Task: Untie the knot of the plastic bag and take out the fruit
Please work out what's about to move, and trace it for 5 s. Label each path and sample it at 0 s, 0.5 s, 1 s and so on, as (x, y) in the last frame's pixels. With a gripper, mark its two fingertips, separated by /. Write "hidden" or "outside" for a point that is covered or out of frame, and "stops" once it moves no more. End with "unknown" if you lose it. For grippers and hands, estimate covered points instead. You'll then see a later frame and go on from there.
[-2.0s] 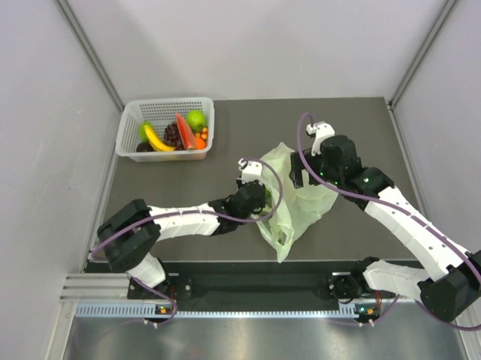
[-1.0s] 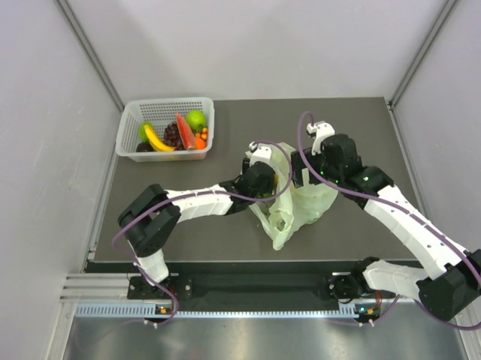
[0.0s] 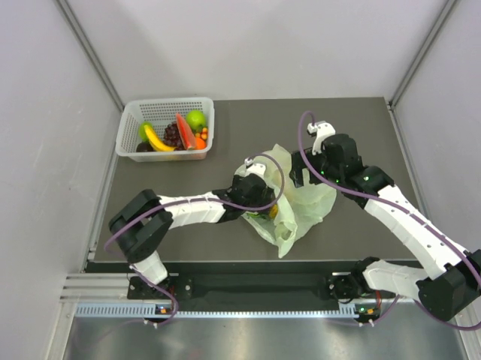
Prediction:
light green plastic bag: (288, 196) (289, 201) (284, 202) (278, 206) (271, 208) (267, 208) (264, 207) (263, 205) (266, 202) (273, 198) (272, 199)
small striped green melon: (256, 210) (249, 215) (242, 210) (230, 205) (217, 190) (213, 177) (210, 170) (208, 168) (189, 155) (178, 133) hidden
yellow banana bunch: (272, 204) hidden (277, 209) (274, 211) (266, 211) (262, 209) (261, 206) (258, 201) (260, 204) (266, 207) (264, 209)
robot's left gripper: (245, 197)/(267, 203) (242, 205)/(264, 212) (239, 200)/(258, 208) (230, 197)/(246, 206) (210, 182)/(230, 187) (209, 169)/(231, 172) (204, 164)/(226, 164) (202, 163)/(224, 162) (179, 158)/(201, 152) (165, 131)/(189, 120) (151, 124)/(170, 112)
robot's right gripper: (291, 174)/(317, 166) (290, 175)/(316, 166) (289, 175)/(314, 167) (289, 176)/(314, 167) (289, 176)/(314, 167) (278, 191)/(297, 177) (262, 215)/(279, 191) (280, 184)/(280, 184) (317, 177)/(318, 177) (326, 176)/(326, 176) (320, 179)/(321, 178)

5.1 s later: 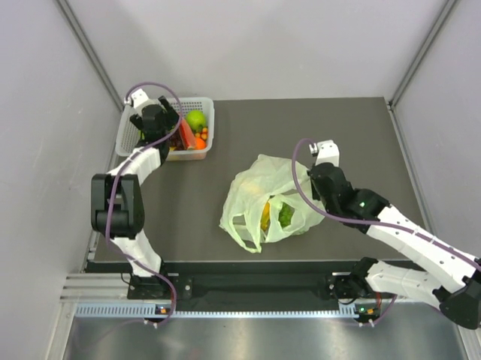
light green plastic bag: (271, 200) (270, 201) (267, 205) (267, 208) (270, 208) (268, 207) (269, 207) (270, 207) (271, 208) (273, 207) (281, 203)
robot's left gripper: (152, 123)/(171, 111) (154, 125)/(173, 113) (161, 134)/(182, 121) (210, 170)/(229, 169) (252, 231)/(271, 239) (259, 230)/(279, 233) (257, 216)/(273, 215) (251, 202)/(270, 197) (251, 201)/(273, 196) (265, 203)/(274, 203) (269, 211)/(278, 213)
robot's right gripper: (319, 179)/(319, 179) (312, 180)/(312, 180) (295, 187)/(296, 187) (290, 195)/(293, 193) (278, 190)/(285, 185) (284, 188)/(285, 188) (287, 189)/(287, 189) (286, 190)/(286, 190) (286, 193)/(287, 192) (293, 191)/(293, 190) (306, 183)/(306, 183)

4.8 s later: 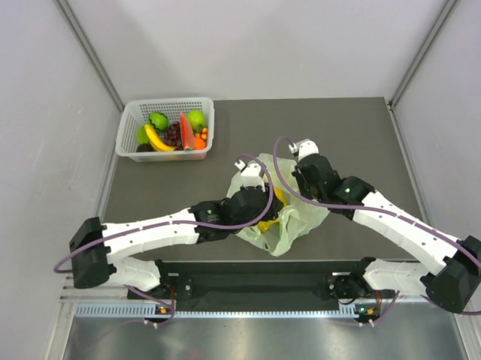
light green plastic bag: (277, 204) (285, 200) (276, 201) (271, 205) (266, 209) (262, 216) (266, 215) (269, 212) (271, 211) (271, 211) (277, 210)
yellow banana bunch: (270, 209) (249, 211) (209, 159) (198, 126) (195, 118) (192, 121) stops
green grape bunch: hidden (285, 210) (283, 214) (283, 218) (283, 220) (286, 225) hidden (281, 209) (281, 211) (283, 215) hidden
robot's left gripper: (271, 203)/(281, 204) (257, 223)/(265, 226) (214, 168)/(225, 168) (194, 123)/(203, 121) (197, 106)/(205, 104) (182, 118)/(203, 110) (206, 140)/(225, 138) (237, 226)/(245, 234) (251, 244)/(258, 247) (261, 233)/(261, 233) (281, 212)/(293, 216)
robot's right gripper: (304, 185)/(304, 185) (307, 180)/(307, 180) (312, 180)/(312, 180) (309, 191)/(310, 191) (303, 201)/(304, 201) (292, 218)/(292, 217) (300, 209)/(301, 208) (291, 198)/(291, 198) (286, 200)/(286, 200) (291, 204)/(292, 204) (293, 214)/(293, 214)

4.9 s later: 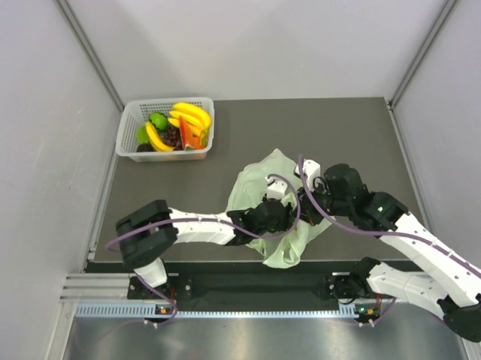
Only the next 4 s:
light green plastic bag: (277, 210) (279, 209) (278, 209) (268, 197) (274, 191) (316, 182) (328, 185) (321, 187) (317, 188)
green grape bunch: hidden (284, 218) (283, 215) (269, 209) (256, 214) (221, 168) (167, 121) (162, 135) (162, 135)
robot's left gripper: (283, 213)/(293, 216) (283, 207)/(301, 212) (293, 208)/(293, 208) (271, 200)/(272, 200) (254, 206)/(255, 206) (216, 157)/(217, 157) (158, 114)/(160, 113) (144, 129)/(164, 117) (151, 140)/(171, 127)
robot's right gripper: (292, 213)/(293, 213) (292, 216)/(293, 216) (294, 214)/(294, 214) (297, 201)/(297, 201) (310, 180)/(310, 180) (343, 163)/(343, 163) (324, 182)/(325, 182) (317, 185)/(317, 185) (305, 184)/(324, 178)

